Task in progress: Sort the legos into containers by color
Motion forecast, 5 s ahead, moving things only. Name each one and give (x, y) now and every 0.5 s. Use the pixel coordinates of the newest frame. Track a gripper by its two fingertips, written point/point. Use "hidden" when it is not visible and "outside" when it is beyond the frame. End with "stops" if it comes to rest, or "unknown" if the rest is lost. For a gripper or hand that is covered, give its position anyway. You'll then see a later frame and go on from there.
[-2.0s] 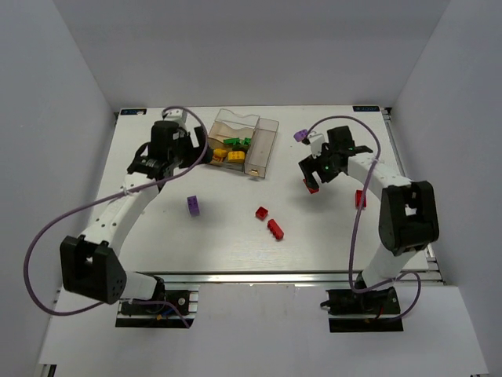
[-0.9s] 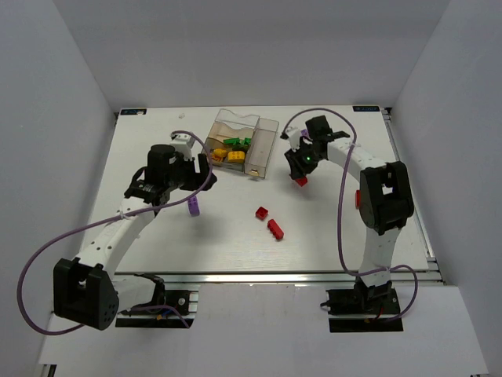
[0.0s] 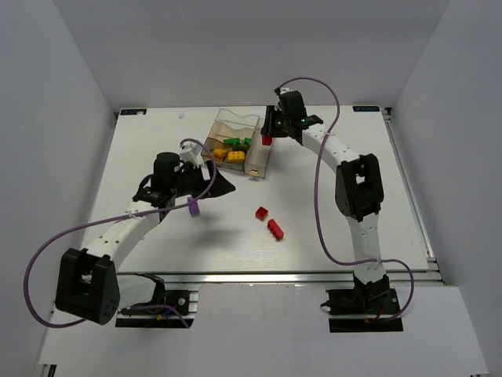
red rectangular brick: (267, 138) (262, 149) (260, 152) (260, 152) (260, 152) hidden hidden (260, 152) stops
small red square brick: (261, 213) (261, 213) (261, 213) (261, 214) (263, 208) hidden hidden (255, 161) stops
red rectangular brick: hidden hidden (361, 199) (361, 199) (361, 199) (361, 199) (361, 199) (361, 199) (361, 199) (355, 197) (324, 177)
robot's left gripper: (219, 189)/(235, 188) (232, 212)/(249, 207) (247, 217)/(266, 215) (254, 209)/(274, 213) (256, 213)/(264, 215) (271, 149)/(280, 150) (250, 146)/(258, 148) (255, 144)/(262, 146) (239, 157)/(260, 161) (227, 166)/(250, 172) (236, 166)/(257, 174)
robot's right gripper: (262, 132)/(270, 132) (256, 135)/(268, 136) (290, 154)/(294, 153) (303, 153)/(308, 151) (315, 151)/(317, 150) (335, 152)/(350, 150) (342, 156)/(359, 154) (346, 163)/(367, 161) (351, 194)/(369, 192) (358, 201)/(365, 201) (315, 179)/(320, 176)

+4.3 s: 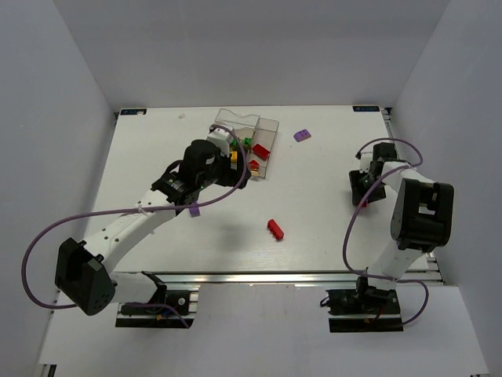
red rectangular brick: (361, 199) (342, 192) (280, 141) (259, 139) (260, 156) (257, 159) stops
long red brick: (275, 229) (275, 229) (275, 229) (275, 229) (275, 229) (275, 229) (275, 229) (273, 229) hidden hidden (259, 152)
robot's left gripper: (227, 167)/(250, 173) (232, 165)/(254, 173) (235, 168)/(256, 176) (234, 167)/(255, 176) (244, 179)/(261, 182) (260, 221)/(278, 218) (266, 227)/(285, 223) (269, 227)/(275, 226) (272, 154)/(279, 154) (258, 142)/(267, 147) (259, 132)/(259, 132)
robot's right gripper: (354, 203)/(369, 202) (337, 195)/(344, 192) (277, 144)/(282, 141) (257, 143)/(263, 140) (257, 151)/(273, 143) (309, 153)/(314, 151) (322, 160)/(327, 159) (329, 159)/(334, 158) (332, 160)/(333, 160) (330, 162)/(335, 160) (329, 165)/(330, 165)

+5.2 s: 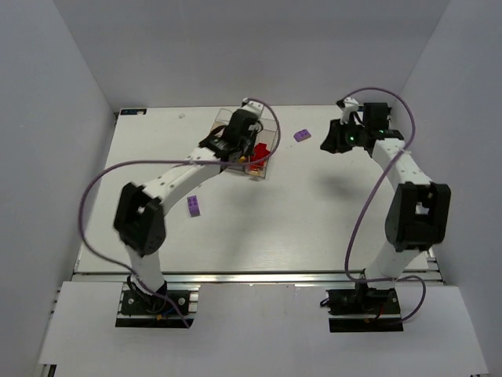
flat purple brick: (302, 135) (302, 135) (302, 135) (302, 135) (304, 140) (305, 146) (306, 148) (306, 148) (306, 148) hidden hidden
robot's left gripper: (245, 143)/(247, 143) (192, 167)/(211, 169) (189, 169)/(208, 171) stops
robot's right gripper: (320, 147)/(326, 145) (305, 137)/(310, 118) (306, 120)/(307, 118) (300, 125)/(300, 125) (301, 132)/(301, 131) (305, 140)/(305, 140) (304, 143)/(311, 137) (306, 140)/(310, 122) (310, 157)/(303, 140) stops

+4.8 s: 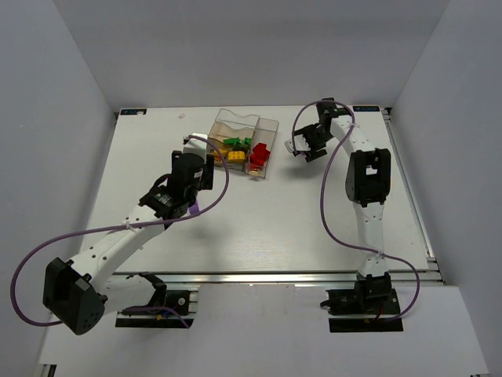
flat purple brick: hidden (305, 153) (306, 156) (307, 160) (307, 161) (297, 154) (264, 130) (251, 116) (248, 113) (246, 112) (242, 119)
robot's right gripper: (310, 157)/(301, 141) (310, 154)/(304, 142) (309, 152)/(306, 145) (314, 162)/(310, 155) (315, 165)/(309, 156) (312, 163)/(309, 156) (266, 136)/(269, 128) (252, 119)/(257, 112) (250, 111)/(255, 104) (248, 115)/(254, 108) (246, 119)/(256, 106)

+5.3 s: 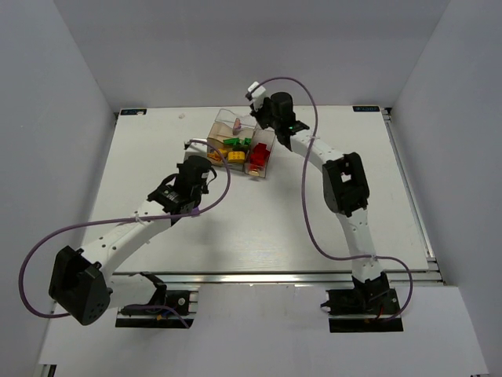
long purple brick: (193, 206) (193, 206) (194, 205) (210, 172) (242, 101) (238, 101) hidden hidden (245, 126) stops
robot's left gripper: (196, 178)/(196, 178) (181, 200)/(205, 195) (188, 209)/(203, 205) (204, 179)/(213, 177) (238, 111)/(245, 107) (241, 109)/(244, 102) (242, 121)/(245, 113) (242, 123)/(247, 111) (245, 115)/(246, 113) (223, 133)/(242, 134) (195, 165)/(217, 174)
robot's right gripper: (256, 112)/(256, 112) (279, 144)/(293, 133) (297, 162)/(309, 153) (303, 161)/(313, 154) (310, 159)/(319, 154) (313, 158)/(322, 153) (316, 157)/(324, 152) (317, 159)/(325, 154) (318, 158)/(327, 154) (319, 157)/(339, 149) (324, 166)/(345, 160)

